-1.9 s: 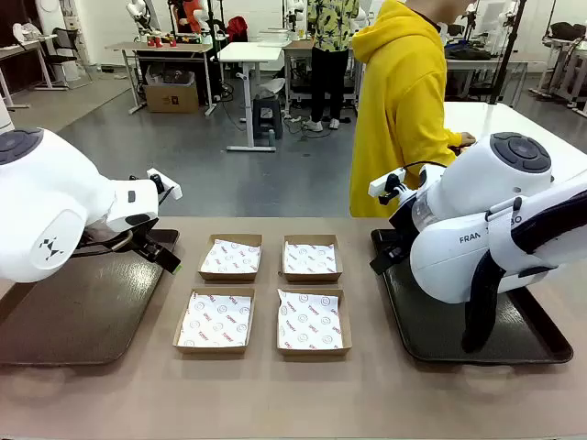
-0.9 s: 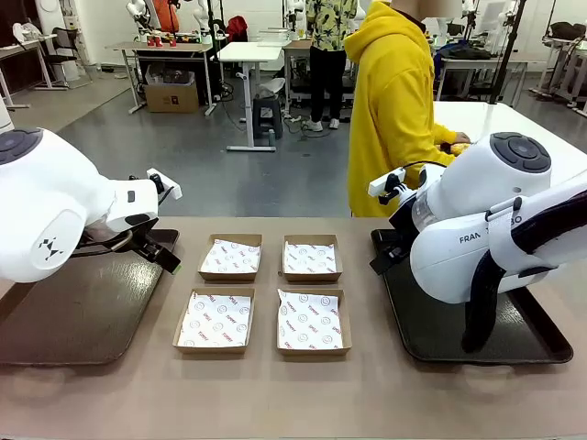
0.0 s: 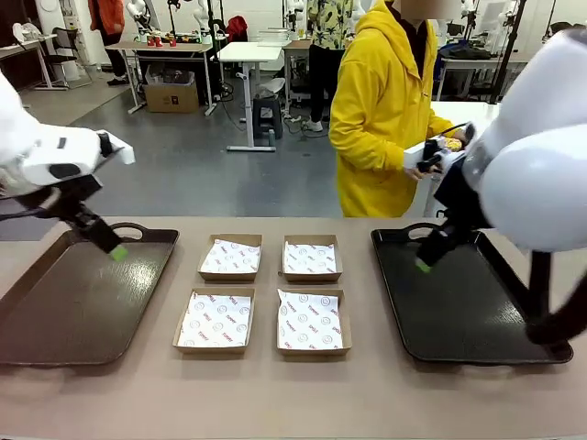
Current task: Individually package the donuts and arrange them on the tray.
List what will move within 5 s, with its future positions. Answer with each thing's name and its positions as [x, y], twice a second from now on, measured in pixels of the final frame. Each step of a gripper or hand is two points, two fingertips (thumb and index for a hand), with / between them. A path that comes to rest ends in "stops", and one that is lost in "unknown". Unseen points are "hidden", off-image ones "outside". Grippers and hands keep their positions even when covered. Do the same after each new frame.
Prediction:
chocolate donut with sprinkles: hidden [400, 155] [329, 151] [306, 156] [282, 161] [267, 165] [259, 168] [250, 170] [262, 164] [272, 161] [274, 160]
chocolate donut with white drizzle: hidden [427, 167] [344, 164] [311, 171] [279, 177] [262, 182] [255, 186] [248, 190] [261, 184] [271, 179] [272, 178]
yellow glazed donut: [447, 145] [420, 148] [358, 149] [339, 156] [321, 163] [309, 167] [301, 168] [293, 170] [304, 164] [313, 161] [315, 160]
red glazed donut: hidden [453, 161] [375, 161] [349, 171] [323, 180] [309, 185] [303, 187] [297, 190] [308, 184] [317, 179] [318, 179]
small black serving tray: [449, 159] [425, 165] [353, 162] [325, 170] [297, 177] [282, 181] [275, 184] [268, 187] [281, 181] [290, 177] [293, 176]
hand on the left: [427, 167]/[422, 178] [383, 163]/[375, 173] [302, 155]/[293, 164] [272, 160]/[264, 168] [241, 164]/[234, 172] [223, 168]/[216, 176] [213, 173]/[207, 181] [204, 177]/[197, 185] [218, 170]/[211, 179] [230, 168]/[223, 175] [233, 168]/[227, 174]
hand on the right: [462, 140]/[471, 143] outside [386, 154]/[397, 159] [371, 165]/[381, 170] [356, 175]/[365, 181] [345, 180]/[354, 185] [338, 181]/[347, 185] [331, 182]/[340, 185] [341, 178]/[350, 181] [350, 174]/[358, 178] [350, 171]/[359, 177]
robot's left gripper: [124, 255]/[94, 232] [85, 257]/[54, 232] [100, 256]/[69, 239] [64, 218]/[52, 249] [11, 195]/[15, 246] [17, 228]/[14, 276] [19, 233]/[15, 280] stops
robot's right gripper: [452, 241]/[418, 266] [495, 246]/[457, 275] [480, 248]/[442, 269] [514, 224]/[498, 198] [541, 223]/[554, 180] [545, 279]/[557, 243] [543, 281]/[553, 246] [545, 282]/[555, 246] [545, 282]/[555, 246] [545, 282]/[555, 246] [499, 247]/[483, 212]

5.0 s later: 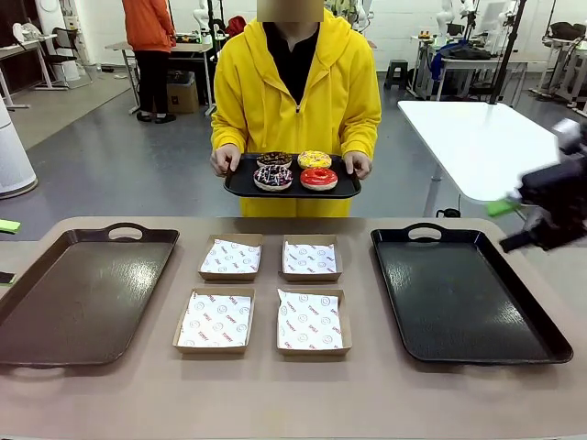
paper-lined cardboard box: [313, 322] [313, 322] [313, 322] [313, 322] [313, 322] [313, 322] [313, 322] [313, 322] [314, 323] [307, 320] [306, 293]
robot's right gripper: [499, 247]/[483, 212] [426, 245]/[387, 224] [391, 278]/[346, 272] [387, 306]/[342, 305] [387, 301]/[343, 299] [383, 311]/[336, 309] [367, 318]/[319, 318] [353, 329]/[340, 329] [348, 328]/[345, 328] [345, 324]/[345, 324] [341, 289]/[340, 289]

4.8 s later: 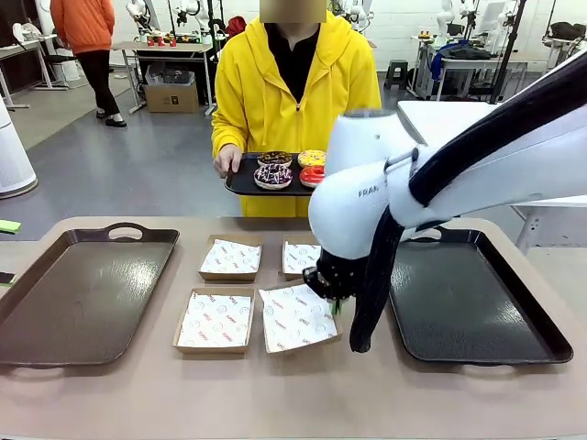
paper-lined cardboard box: [300, 316] [314, 257] [318, 215] [312, 205] [312, 205] [313, 205] [313, 206] [313, 206] [328, 202] [397, 203] [441, 240]
chocolate donut with sprinkles: [274, 160] [271, 158] [269, 158] [274, 164] [287, 175] [300, 187] [309, 196] [310, 201] [326, 199] [391, 200] [434, 239]
chocolate donut with white drizzle: [272, 177] [270, 175] [267, 176] [267, 179] [269, 181] [272, 184] [272, 183] [266, 179] [252, 176] [249, 176] [255, 176]
yellow glazed donut: [314, 159] [311, 157] [309, 157] [309, 159] [310, 160] [312, 161] [311, 161] [304, 161] [293, 161] [289, 160] [295, 160]
red glazed donut: [317, 177] [314, 175] [312, 175] [312, 177] [314, 179] [316, 180] [316, 180] [311, 177] [298, 175] [294, 174] [300, 174]
small black serving tray: [293, 175] [290, 173] [287, 174] [287, 177] [290, 179] [293, 181] [293, 181] [286, 177] [271, 175] [269, 175] [275, 175]
hand on the left: [235, 170]/[227, 175] [232, 167]/[225, 173] [248, 156]/[239, 165] [281, 146]/[269, 162] [297, 157]/[285, 177] [313, 169]/[301, 192] [292, 167]/[281, 189] [227, 154]/[220, 165] [211, 167]/[205, 173] [206, 168]/[200, 174] [212, 167]/[206, 174]
robot's left gripper: [18, 233]/[14, 281] [18, 233]/[14, 281] [18, 233]/[14, 280] [18, 233]/[14, 280] [18, 233]/[14, 280] [18, 233]/[14, 280] [18, 233]/[14, 280] [18, 233]/[14, 280] [23, 233]/[14, 278] [71, 199]/[33, 230] [135, 233]/[83, 236]
robot's right gripper: [335, 313]/[334, 313] [362, 244]/[361, 245] [350, 205]/[349, 205] [344, 197]/[343, 197] [345, 198]/[344, 198] [345, 198]/[344, 198] [345, 198]/[344, 198] [345, 198]/[344, 198] [353, 193]/[352, 193] [443, 196]/[442, 196] [475, 241]/[474, 241]

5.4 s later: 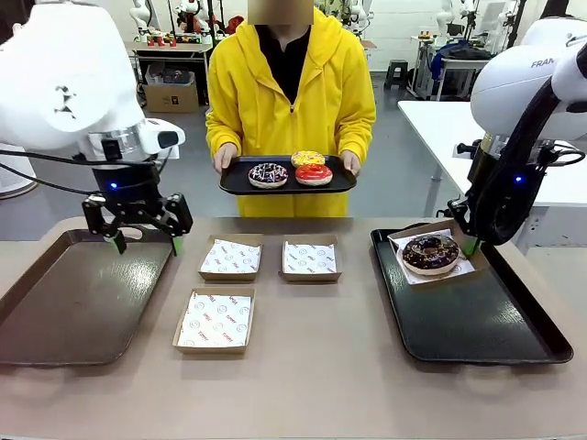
paper-lined cardboard box: [437, 254] [437, 252] [437, 252] [438, 257] [440, 270] [445, 290] [441, 298] [438, 302] [438, 307] [441, 313] [441, 313]
chocolate donut with sprinkles: [431, 254] [430, 252] [430, 252] [431, 257] [433, 269] [437, 289] [435, 297] [433, 302] [432, 306] stops
robot's left gripper: [175, 252]/[123, 251] [197, 281]/[148, 283] [200, 297]/[151, 299] [199, 296]/[150, 298] [202, 304]/[153, 306] [207, 318]/[161, 318] [210, 326]/[163, 326] [211, 321]/[164, 322] [197, 325]/[181, 325] [189, 326]/[187, 326] [188, 325]/[188, 325]
robot's right gripper: [471, 253]/[470, 253] [471, 250]/[470, 250] [471, 250]/[470, 250] [471, 250]/[470, 250] [476, 276]/[475, 276] [480, 290]/[479, 290] [474, 295]/[474, 295] [472, 301]/[471, 301] [487, 303]/[455, 301] [495, 300]/[449, 297] [497, 299]/[450, 296]

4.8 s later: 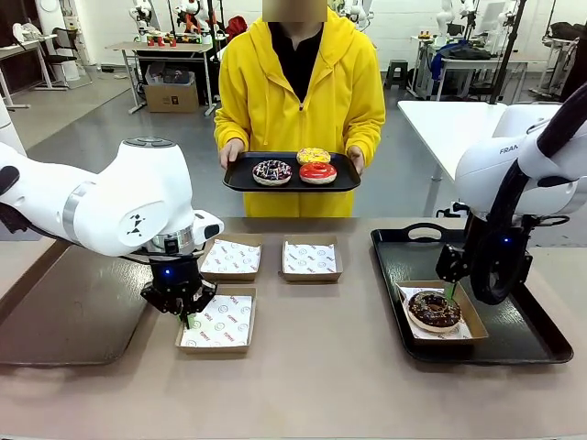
paper-lined cardboard box: [217, 321] [216, 320] [211, 277] [209, 242] [210, 219] [212, 220] [212, 219] [212, 221] [212, 221] [210, 221] [182, 232]
chocolate donut with white drizzle: [271, 172] [271, 171] [271, 171] [271, 170] [270, 170] [265, 173] [242, 173] [219, 208] [215, 219] [214, 220] [189, 231]
yellow glazed donut: [314, 157] [314, 157] [314, 156] [314, 155] [314, 154] [313, 156] [314, 156] [317, 157] [314, 157] [304, 158] [298, 158]
red glazed donut: [317, 172] [316, 172] [317, 172] [317, 170] [316, 169] [316, 171] [319, 171] [326, 171] [324, 172] [312, 173] [305, 173]
small black serving tray: [292, 171] [291, 171] [291, 171] [291, 170] [291, 169] [291, 172] [293, 172] [300, 173] [298, 174] [285, 173] [277, 172]
hand on the left: [231, 160]/[225, 168] [231, 159]/[225, 167] [232, 157]/[225, 167] [249, 150]/[237, 161] [275, 146]/[256, 159] [279, 166]/[264, 180] [260, 168]/[233, 174] [246, 207]/[219, 213] [225, 162]/[211, 177] [215, 156]/[207, 168] [211, 162]/[206, 171]
hand on the right: [352, 162]/[359, 171] [350, 161]/[359, 171] [349, 165]/[359, 171] [348, 166]/[358, 171] [347, 165]/[358, 170] [347, 166]/[357, 170] [348, 165]/[358, 170] [353, 164]/[361, 168] [351, 165]/[359, 168] [340, 168]/[349, 171] [334, 169]/[342, 172]
robot's left gripper: [192, 326]/[184, 326] [188, 324]/[187, 324] [179, 282]/[179, 282] [175, 235]/[175, 235] [178, 219]/[178, 219] [181, 219]/[180, 219] [181, 218]/[180, 218] [181, 218]/[180, 218] [181, 219]/[180, 219] [181, 219]/[180, 219] [160, 219]/[159, 219]
robot's right gripper: [494, 301]/[451, 298] [498, 294]/[450, 290] [525, 250]/[497, 226] [572, 230]/[569, 183] [584, 253]/[583, 205] [583, 255]/[583, 208] [584, 255]/[584, 208] [584, 255]/[584, 208] [584, 255]/[584, 208] [584, 255]/[584, 208] [549, 239]/[539, 197]

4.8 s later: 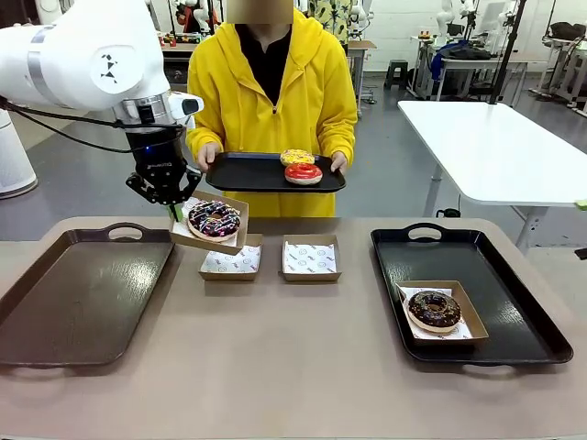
paper-lined cardboard box: [209, 222] [142, 247] [89, 278] [73, 292] [72, 293] [72, 292] [72, 292] [72, 292] [73, 294] [76, 301] [77, 306]
chocolate donut with white drizzle: [214, 220] [152, 247] [103, 279] [88, 293] [87, 294] [87, 293] [87, 293] [87, 293] [87, 295] [89, 302] [90, 307]
yellow glazed donut: [297, 159] [300, 158] [310, 157] [320, 155] [320, 153] [319, 152] stops
red glazed donut: [304, 173] [307, 172] [316, 171] [326, 168] [325, 167] [323, 167] [322, 168] stops
small black serving tray: [276, 172] [279, 172] [290, 171] [300, 168] [300, 166] [299, 166] stops
hand on the left: [210, 161]/[205, 170] [212, 162]/[208, 172] [222, 162]/[219, 171] [234, 157]/[230, 168] stops
hand on the right: [333, 170]/[341, 173] [336, 168]/[344, 171] [349, 165]/[357, 170] [360, 164]/[366, 169] [360, 162]/[365, 168] outside outside outside outside outside outside
robot's left gripper: [178, 219]/[178, 219] [109, 233]/[109, 233] [57, 273]/[57, 273] [34, 292]/[34, 292] [36, 291]/[36, 291] [36, 290]/[36, 290] [36, 290]/[36, 290] [36, 290]/[36, 290] [36, 291]/[36, 291] [40, 296]/[39, 296] [40, 304]/[39, 304]
robot's right gripper: [579, 255]/[576, 208] [490, 203]/[469, 165] [426, 209]/[395, 183] [408, 219]/[377, 195] [409, 217]/[377, 193] [403, 212]/[366, 195] [367, 218]/[328, 212] [351, 230]/[313, 227] [351, 231]/[314, 228] [349, 249]/[313, 246] [353, 256]/[316, 253]

